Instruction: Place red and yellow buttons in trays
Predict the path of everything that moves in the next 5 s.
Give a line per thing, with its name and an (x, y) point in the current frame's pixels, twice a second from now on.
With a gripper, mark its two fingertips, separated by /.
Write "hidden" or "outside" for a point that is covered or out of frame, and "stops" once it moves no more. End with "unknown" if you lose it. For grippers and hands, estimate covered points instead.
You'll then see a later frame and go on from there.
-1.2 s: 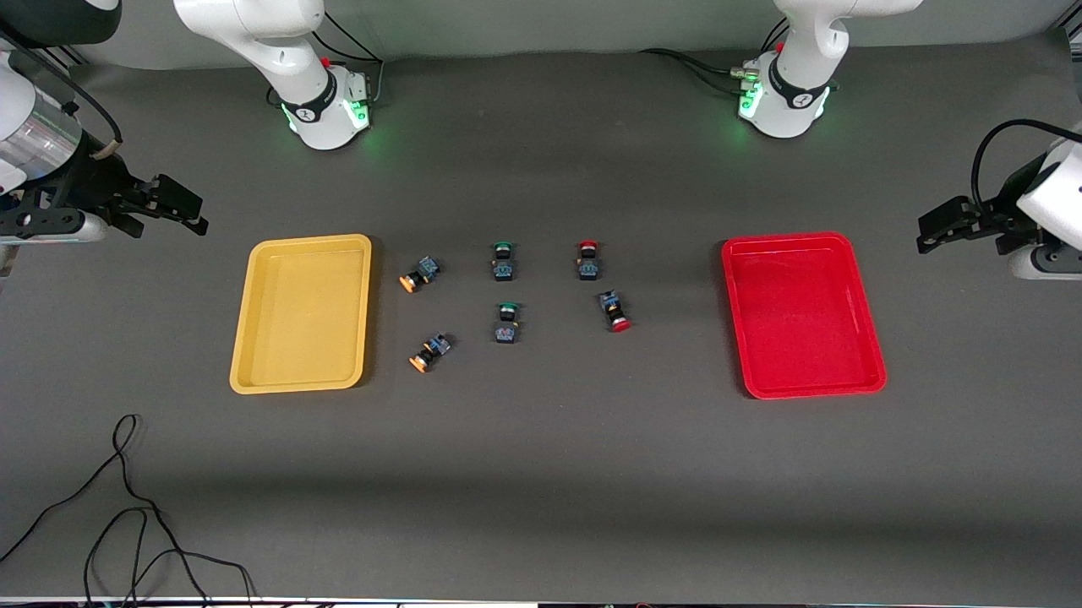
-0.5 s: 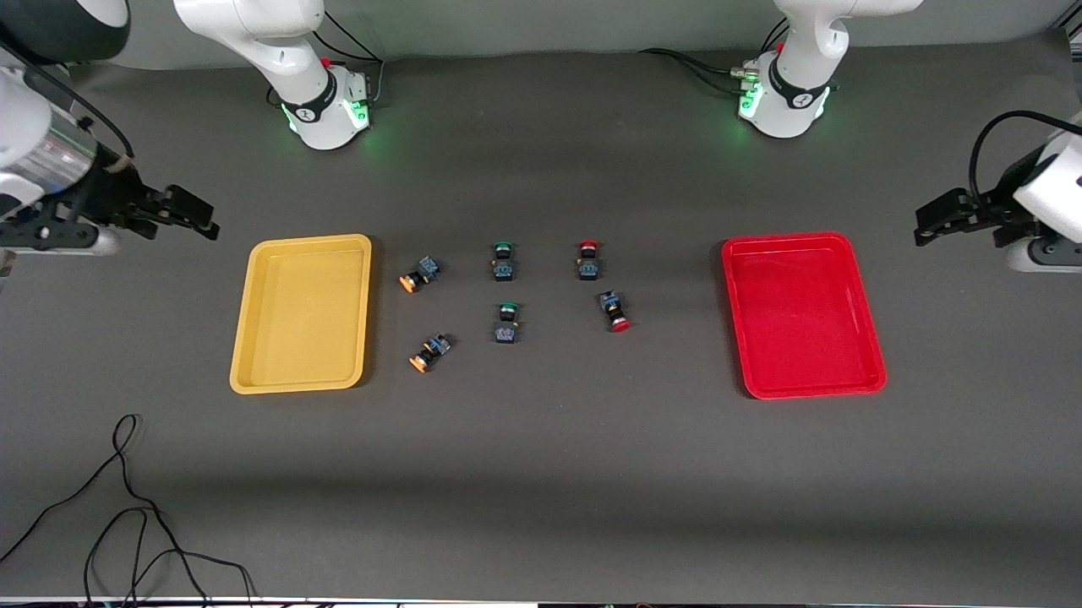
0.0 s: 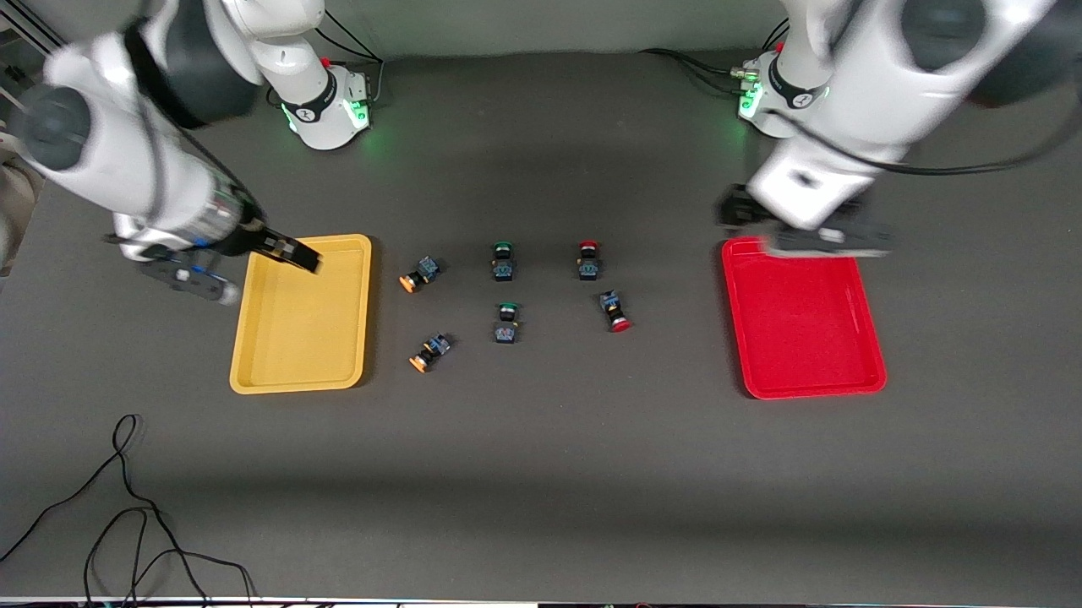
yellow push button: (419, 274) (419, 274) (419, 274) (419, 274) (420, 274) (402, 276) (344, 276) (311, 276) (312, 278) (306, 280) hidden
red push button: (587, 260) (587, 260) (587, 260) hidden hidden hidden hidden hidden (767, 304) (766, 324) (766, 327)
robot's left gripper: (736, 233)/(802, 232) (604, 207)/(664, 209) (581, 250)/(632, 252) (572, 274)/(616, 273) (569, 278)/(611, 279) (572, 272)/(600, 273) (585, 279)/(604, 279) (681, 292)/(702, 288) (780, 323)/(801, 321) (758, 339)/(781, 338) (765, 332)/(815, 328)
robot's right gripper: (266, 249)/(315, 267) (344, 266)/(380, 293) (392, 266)/(425, 291) (402, 264)/(434, 288) (416, 270)/(431, 282) (409, 273)/(422, 284) (300, 269)/(314, 281) (315, 273)/(328, 284) (300, 273)/(313, 284) (285, 279)/(314, 302) (313, 299)/(347, 330)

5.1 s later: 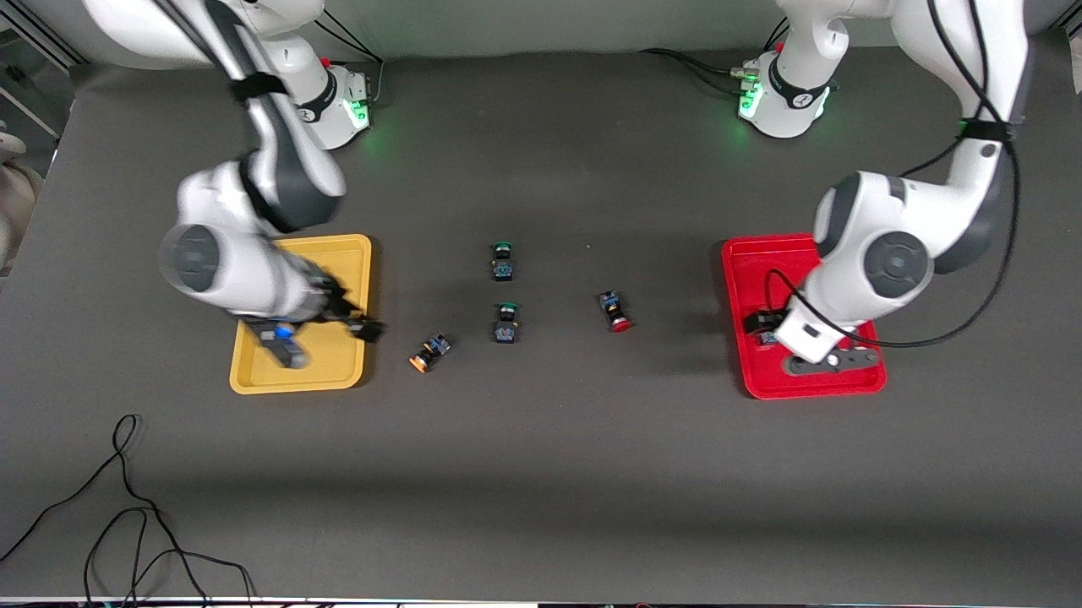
yellow push button: (429, 353) (429, 353) (429, 353) (383, 348) (330, 342) (303, 339) stops
red push button: (614, 311) (614, 311) hidden hidden hidden hidden (830, 336) stops
robot's left gripper: (752, 331)/(803, 324) (640, 315)/(687, 302) (583, 316)/(626, 303) (592, 318)/(628, 306) (602, 318)/(616, 314) (692, 325)/(709, 321) (830, 340)/(847, 339) (816, 339)/(841, 339) (853, 320)/(908, 319) (910, 262)/(979, 261) (901, 259)/(972, 261)
robot's right gripper: (353, 296)/(386, 329) (420, 325)/(448, 359) (429, 336)/(447, 358) (383, 342)/(394, 354) (307, 338)/(317, 348) (303, 332)/(314, 341) (301, 336)/(313, 346) (280, 331)/(311, 358) (209, 301)/(253, 320) (126, 252)/(184, 253) (127, 224)/(186, 224)

